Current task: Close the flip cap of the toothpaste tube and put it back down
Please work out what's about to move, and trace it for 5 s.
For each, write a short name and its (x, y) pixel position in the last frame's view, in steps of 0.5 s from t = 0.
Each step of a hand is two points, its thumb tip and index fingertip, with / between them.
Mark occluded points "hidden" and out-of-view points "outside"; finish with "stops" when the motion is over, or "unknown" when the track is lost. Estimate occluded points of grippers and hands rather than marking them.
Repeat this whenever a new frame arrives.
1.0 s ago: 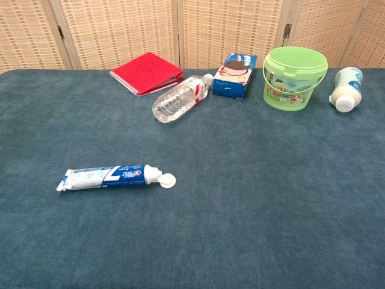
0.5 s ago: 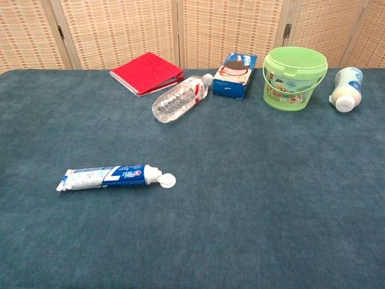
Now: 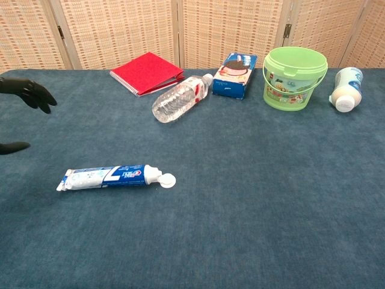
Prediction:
blue and white toothpaste tube: (114, 177) (114, 177) (116, 176) (115, 172) (114, 170) (117, 169) (119, 146) (146, 99) (176, 78) (186, 65) (183, 75)
left robot hand: (29, 145)/(57, 104) (68, 177)/(99, 134) (84, 186)/(111, 147) (87, 182)/(110, 151) (91, 178)/(108, 158) (96, 175)/(108, 158) (100, 155)/(108, 138) (117, 114)/(126, 91) (138, 98)/(150, 68) (149, 86)/(162, 53) (148, 97)/(163, 63)
right robot hand: outside outside outside outside outside outside outside outside (339, 83)/(370, 0) (279, 75)/(304, 0) (259, 73)/(276, 0)

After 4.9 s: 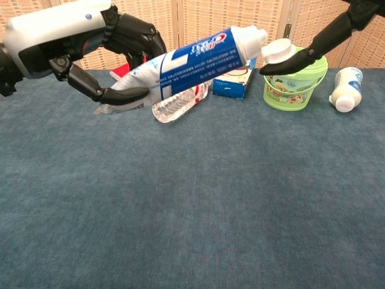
blue and white toothpaste tube: (185, 70) (176, 96) (154, 88) (161, 85) (172, 78) (182, 76) (185, 81) (180, 87) (155, 121) (130, 150) (135, 169)
left robot hand: (149, 92)/(164, 58) (147, 118)/(162, 85) (126, 111)/(137, 81) (131, 109)/(142, 78) (143, 103)/(153, 70) (152, 99)/(162, 67) (154, 98)/(164, 70) (150, 101)/(160, 75) (130, 129)/(140, 108) (111, 155)/(120, 140) (106, 155)/(134, 113)
right robot hand: (260, 72)/(280, 0) (252, 77)/(262, 0) (260, 81)/(265, 0) (239, 5)/(217, 0) (205, 8)/(188, 0) (178, 15)/(165, 0) (169, 26)/(155, 0) (171, 29)/(160, 0) (225, 5)/(220, 0) (309, 10)/(307, 0) (337, 13)/(337, 0)

